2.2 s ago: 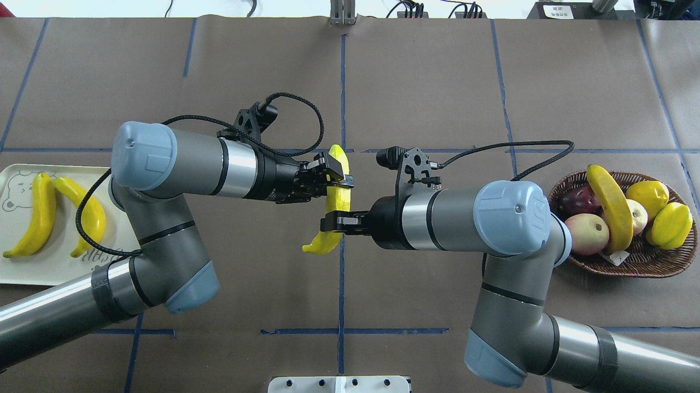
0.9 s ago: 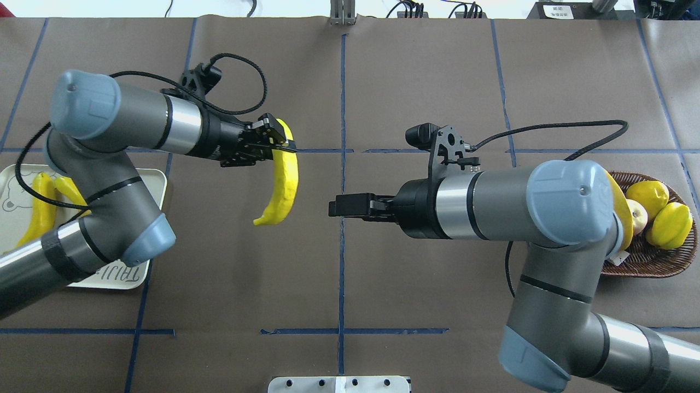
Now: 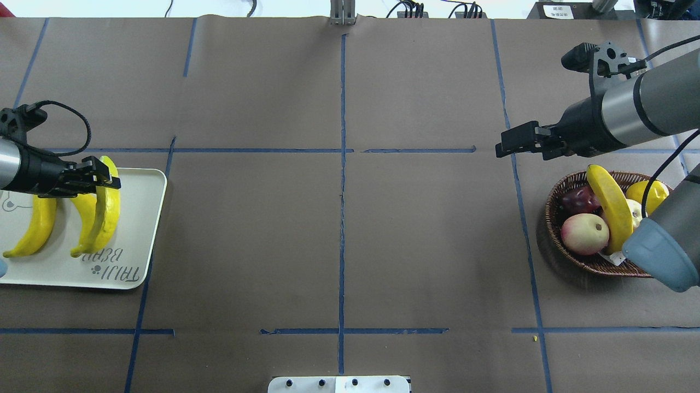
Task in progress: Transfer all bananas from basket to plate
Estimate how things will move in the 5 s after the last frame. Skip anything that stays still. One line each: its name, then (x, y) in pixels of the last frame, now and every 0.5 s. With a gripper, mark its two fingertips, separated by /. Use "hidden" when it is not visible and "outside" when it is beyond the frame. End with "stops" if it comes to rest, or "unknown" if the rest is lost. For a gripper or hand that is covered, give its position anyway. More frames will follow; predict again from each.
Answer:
bright yellow banana: (105, 207) (114, 217) stops
darker yellow banana: (612, 207) (612, 207) (612, 207) (612, 207) (612, 207) (613, 208) (616, 205) (633, 185) (580, 142) (439, 142) (364, 195)
robot's left gripper: (108, 189)/(119, 184) (85, 205)/(110, 194) (83, 206)/(118, 191) (89, 204)/(123, 189) (91, 203)/(125, 189) (92, 202)/(127, 188) (94, 201)/(128, 187) (95, 200)/(129, 185) (120, 184)/(153, 168) (176, 160)/(204, 135) (244, 164)/(273, 135)
robot's right gripper: (498, 152)/(541, 154) (528, 149)/(572, 148) (579, 164)/(622, 157) (614, 195)/(657, 187) (603, 216)/(645, 206) (608, 222)/(631, 217) (610, 222)/(627, 217) (632, 203)/(650, 199) (579, 156)/(596, 156) (425, 155)/(443, 159) (349, 218)/(367, 221)

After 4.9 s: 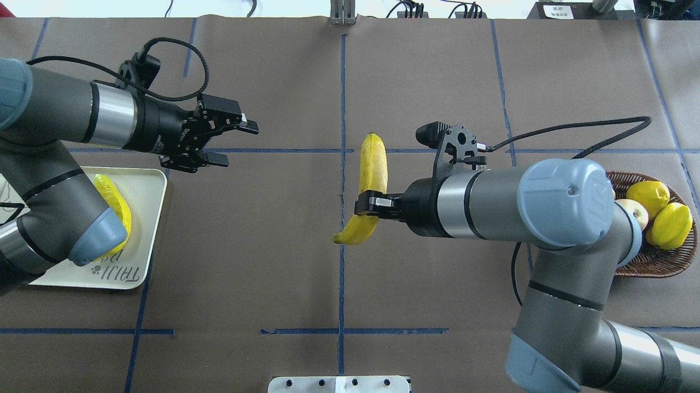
darker yellow banana: (369, 191) (345, 214) (339, 218) (340, 217) (342, 218) (290, 204) (172, 216) (61, 226) (50, 225) (48, 235) (48, 237)
robot's left gripper: (229, 160)/(257, 131) (302, 185)/(334, 157) (335, 198)/(364, 174) (348, 194)/(361, 183) (346, 192)/(358, 182) (293, 174)/(305, 165) (151, 185)/(164, 179) (71, 202)/(85, 198) (55, 202)/(70, 198) (24, 187)/(59, 180) outside/(34, 163)
robot's right gripper: (357, 208)/(375, 211) (331, 233)/(350, 235) (326, 235)/(345, 237) (327, 235)/(346, 237) (317, 232)/(361, 237) (342, 205)/(388, 213) (457, 136)/(500, 149) (533, 129)/(579, 129) (581, 122)/(627, 117) (623, 121)/(669, 114) (682, 118)/outside

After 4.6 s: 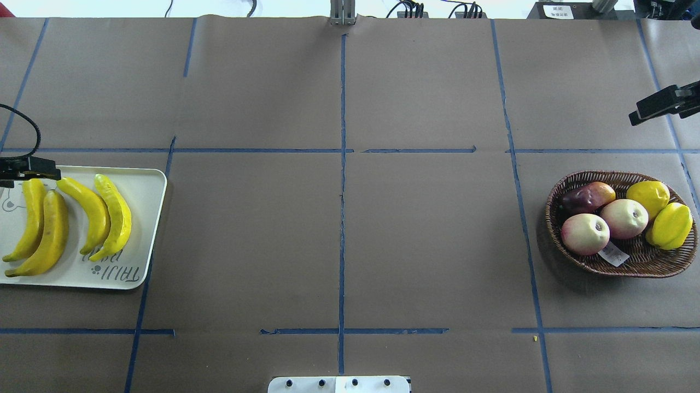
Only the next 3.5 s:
robot's left gripper: (15, 183)/(55, 176) outside/(22, 156) outside outside outside outside outside outside
robot's right gripper: (634, 120)/(679, 113) (699, 120)/outside outside outside outside outside outside outside

